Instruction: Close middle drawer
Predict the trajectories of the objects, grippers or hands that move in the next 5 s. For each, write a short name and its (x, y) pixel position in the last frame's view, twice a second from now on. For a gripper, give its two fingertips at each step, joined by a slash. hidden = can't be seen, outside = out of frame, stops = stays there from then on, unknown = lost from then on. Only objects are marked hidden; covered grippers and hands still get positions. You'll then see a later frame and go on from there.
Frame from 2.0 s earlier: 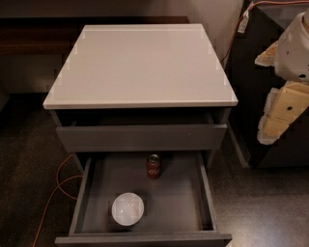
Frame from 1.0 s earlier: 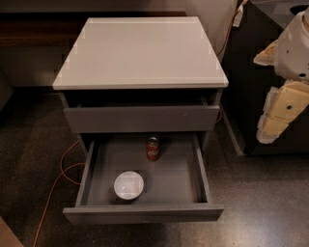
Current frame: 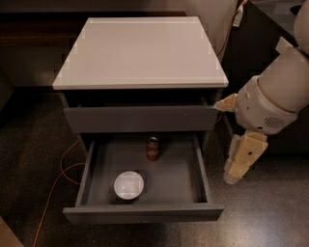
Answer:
robot gripper: (215, 106)/(229, 181) (203, 125)/(215, 199) (186, 150)/(196, 220) (182, 156)/(193, 225) (174, 170)/(187, 237) (169, 180)/(182, 244) (166, 187)/(177, 245) (163, 195)/(173, 245) (161, 206)/(167, 240) (159, 217)/(161, 234) (158, 221)/(159, 230)

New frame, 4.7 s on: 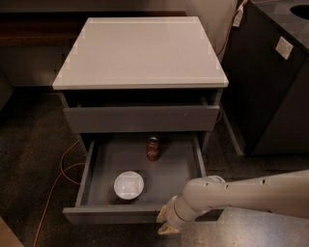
gray drawer: (144, 179) (144, 179) (144, 179) (144, 179) (144, 178) (144, 176) (144, 174) (144, 171) (144, 168) (144, 165) (144, 162)
white bowl: (129, 185) (129, 185) (129, 185) (129, 185) (129, 185) (129, 183) (129, 181) (129, 177) (130, 174) (130, 170) (130, 166)
red soda can: (153, 149) (153, 149) (153, 149) (153, 149) (153, 148) (152, 147) (152, 145) (152, 143) (152, 140) (153, 137) (152, 134)
robot gripper: (158, 220)/(159, 232) (158, 221)/(160, 230) (158, 222)/(160, 227) (158, 222)/(159, 226) (157, 220)/(158, 223) (157, 218)/(158, 220) (157, 215)/(158, 218) (158, 211)/(159, 213) (158, 207)/(159, 209) (159, 202)/(160, 205) (161, 197)/(162, 199)

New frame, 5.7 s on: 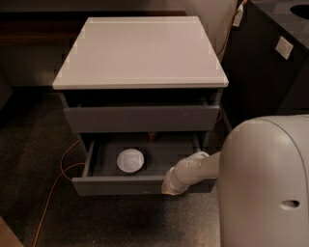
gray drawer: (144, 157) (144, 153) (144, 151) (144, 148) (144, 146) (144, 144) (144, 140) (144, 139) (144, 138) (144, 134) (144, 133)
white bowl: (130, 161) (130, 157) (131, 153) (131, 151) (131, 148) (131, 146) (131, 142) (131, 140) (131, 139) (132, 135) (132, 135)
robot gripper: (163, 190)/(164, 192) (164, 185)/(165, 187) (164, 180)/(165, 183) (164, 177)/(165, 179) (163, 173)/(164, 175) (162, 169)/(163, 172) (161, 165)/(162, 167) (162, 163)/(163, 165) (162, 161)/(163, 164) (163, 156)/(164, 158) (164, 155)/(165, 158)

